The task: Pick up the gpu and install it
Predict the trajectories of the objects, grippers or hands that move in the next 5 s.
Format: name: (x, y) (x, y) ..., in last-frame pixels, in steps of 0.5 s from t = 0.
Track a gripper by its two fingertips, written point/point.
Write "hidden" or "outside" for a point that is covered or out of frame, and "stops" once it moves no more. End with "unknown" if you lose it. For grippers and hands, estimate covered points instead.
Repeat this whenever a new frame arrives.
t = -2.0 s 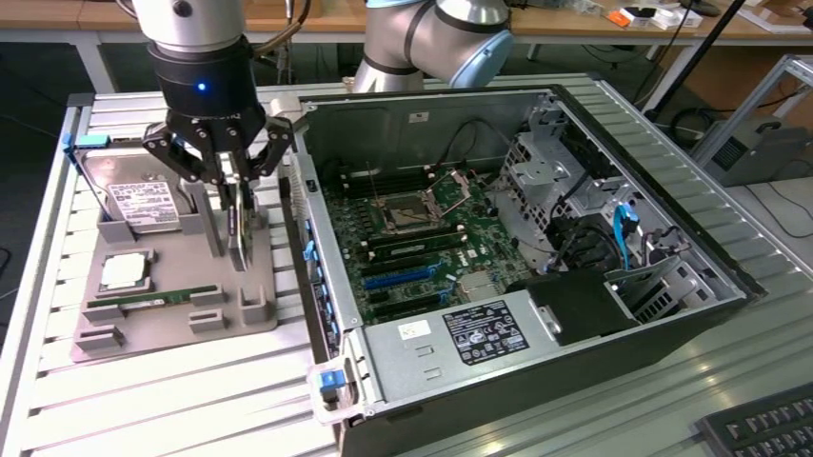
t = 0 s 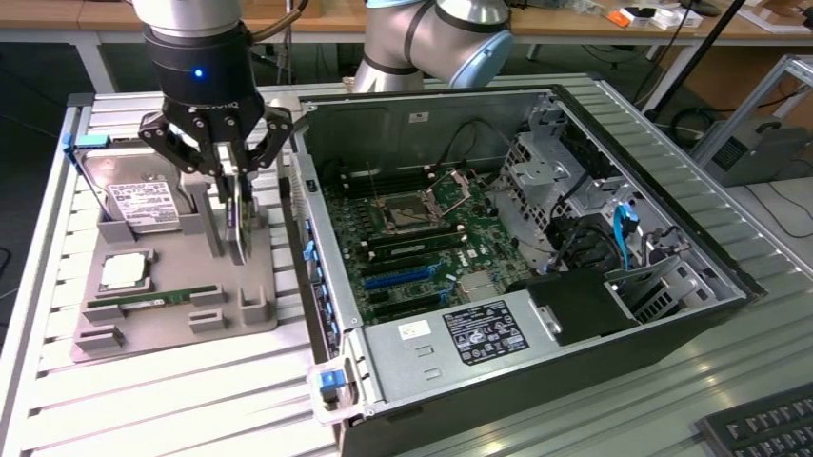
graphics card: (236, 215) (236, 213) (236, 211) (235, 209) (235, 208) (235, 206) (234, 204) (234, 202) stops
gripper: (284, 191)/(268, 192) (284, 190)/(268, 191) (283, 188)/(268, 189) (283, 186)/(267, 187) (283, 184)/(267, 185) (283, 182)/(267, 183) (282, 180)/(266, 182) (282, 178)/(266, 180) stops

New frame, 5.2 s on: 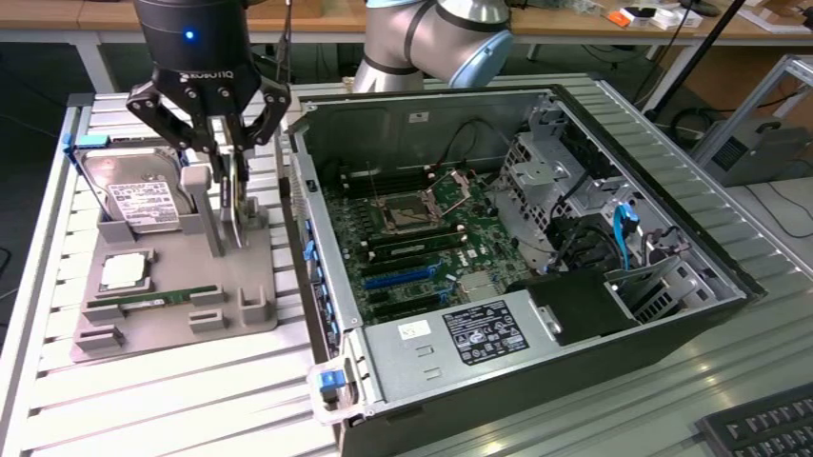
graphics card: (232, 196) (232, 193) (231, 192) (231, 190) (231, 188) (231, 186) (231, 184) (230, 182) stops
gripper: (281, 172)/(265, 173) (281, 170)/(265, 171) (281, 168)/(264, 169) (280, 165)/(264, 166) (280, 163)/(263, 164) (280, 160)/(263, 161) (279, 158)/(263, 159) (279, 156)/(262, 158) stops

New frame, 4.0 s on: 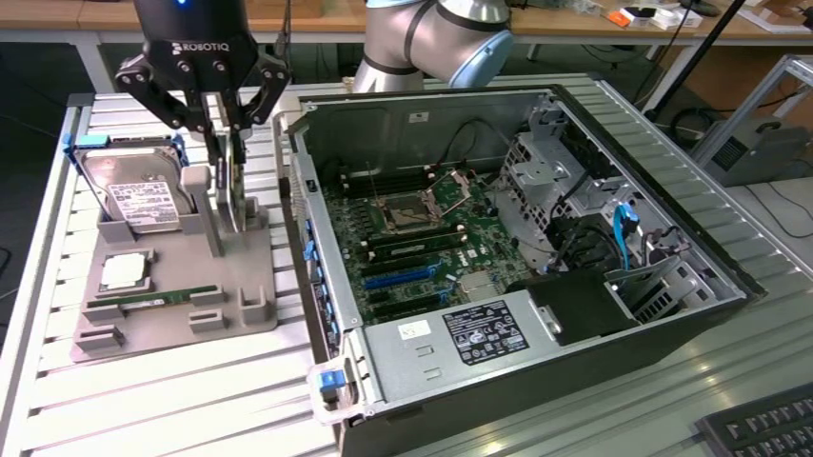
graphics card: (230, 180) (230, 178) (229, 176) (229, 175) (229, 173) (228, 171) (227, 169) (227, 167) stops
gripper: (279, 155)/(262, 156) (279, 153)/(262, 154) (278, 151)/(261, 152) (278, 149)/(261, 150) (278, 147)/(261, 148) (278, 145)/(260, 146) (277, 143)/(260, 144) (277, 140)/(260, 141) stops

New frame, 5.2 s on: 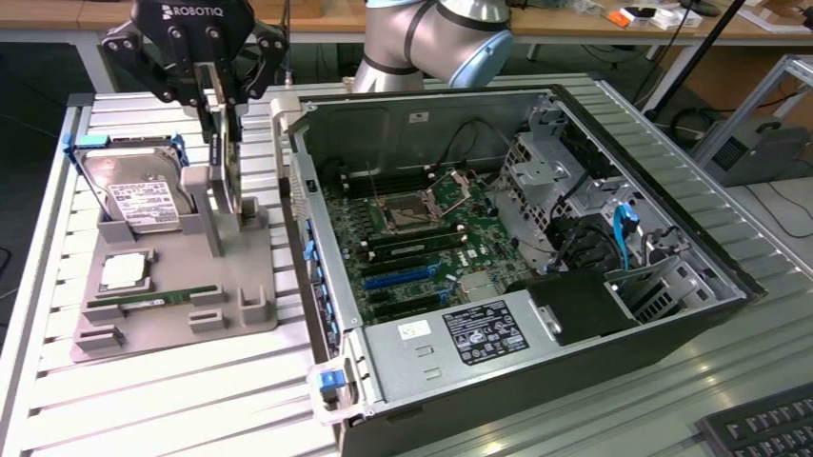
graphics card: (226, 160) (225, 158) (225, 156) (224, 154) (224, 152) (223, 150) (222, 148) (222, 146) stops
gripper: (276, 134)/(258, 135) (276, 132)/(258, 133) (275, 128)/(258, 129) (275, 127)/(257, 128) (275, 125)/(257, 126) (275, 124)/(257, 125) (275, 123)/(257, 124) (274, 121)/(256, 122) stops

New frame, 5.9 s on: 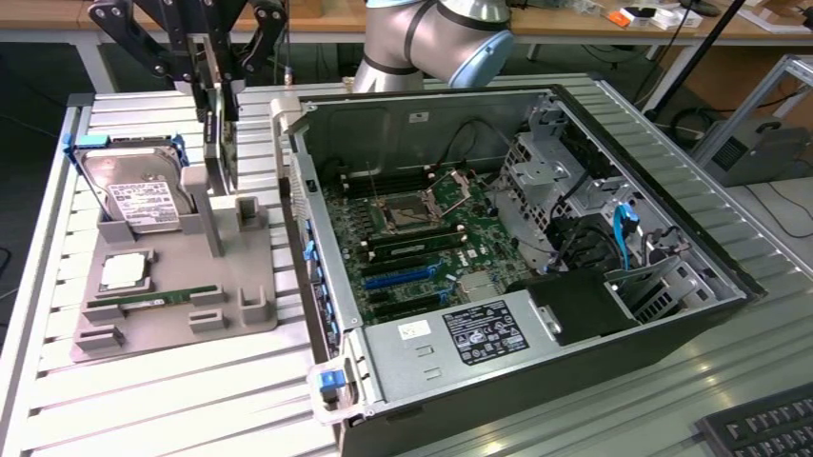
graphics card: (221, 140) (225, 140) (229, 140) (243, 140) (271, 140) (281, 140) (289, 140) (293, 140) (297, 140) (301, 140) (306, 140)
gripper: (274, 114)/(255, 115) (277, 115)/(258, 116) (281, 115)/(263, 116) (287, 116)/(269, 117) (312, 116)/(294, 117) (326, 115)/(308, 116) (331, 115)/(313, 116) (334, 115)/(317, 116) (337, 115)/(320, 116) (341, 115)/(324, 116) (346, 115)/(329, 116)

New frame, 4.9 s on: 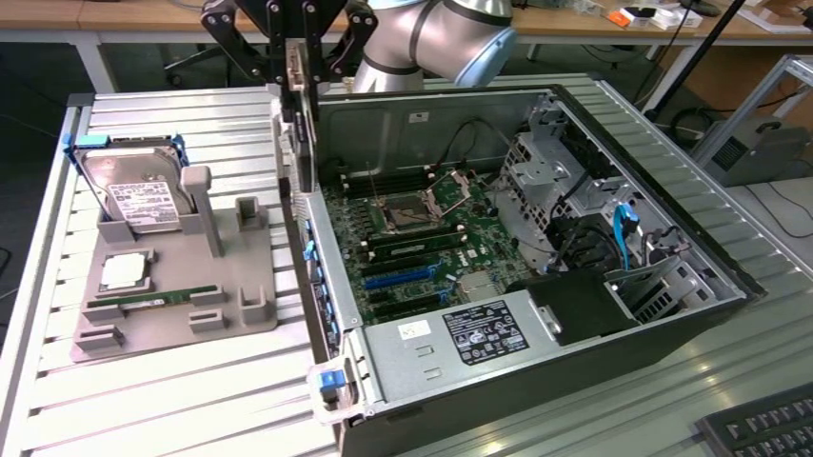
graphics card: (305, 140) (310, 140) (315, 140) (319, 140) (322, 140) (325, 140) (327, 141) (329, 142) (331, 143) stops
gripper: (345, 115)/(328, 116) (350, 115)/(332, 116) (354, 115)/(337, 115) (358, 115)/(341, 116) (360, 115)/(343, 116) (363, 116)/(346, 117) (365, 117)/(348, 118) (367, 118)/(350, 119) (369, 119)/(353, 120) stops

